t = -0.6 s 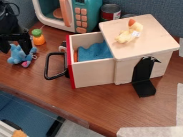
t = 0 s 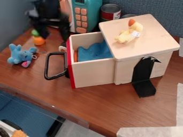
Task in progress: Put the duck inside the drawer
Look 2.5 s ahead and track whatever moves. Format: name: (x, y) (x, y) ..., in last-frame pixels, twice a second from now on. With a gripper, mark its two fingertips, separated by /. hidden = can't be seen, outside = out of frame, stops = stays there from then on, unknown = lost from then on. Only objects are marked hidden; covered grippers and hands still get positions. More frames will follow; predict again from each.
yellow plush duck: (130, 33) (130, 33) (130, 32) (128, 32) (111, 37) (92, 45)
black robot gripper: (45, 39)/(66, 41) (90, 26)/(112, 30) (106, 34)/(124, 38) (110, 41)/(119, 43) (94, 44)/(101, 46) (76, 53)/(83, 54)

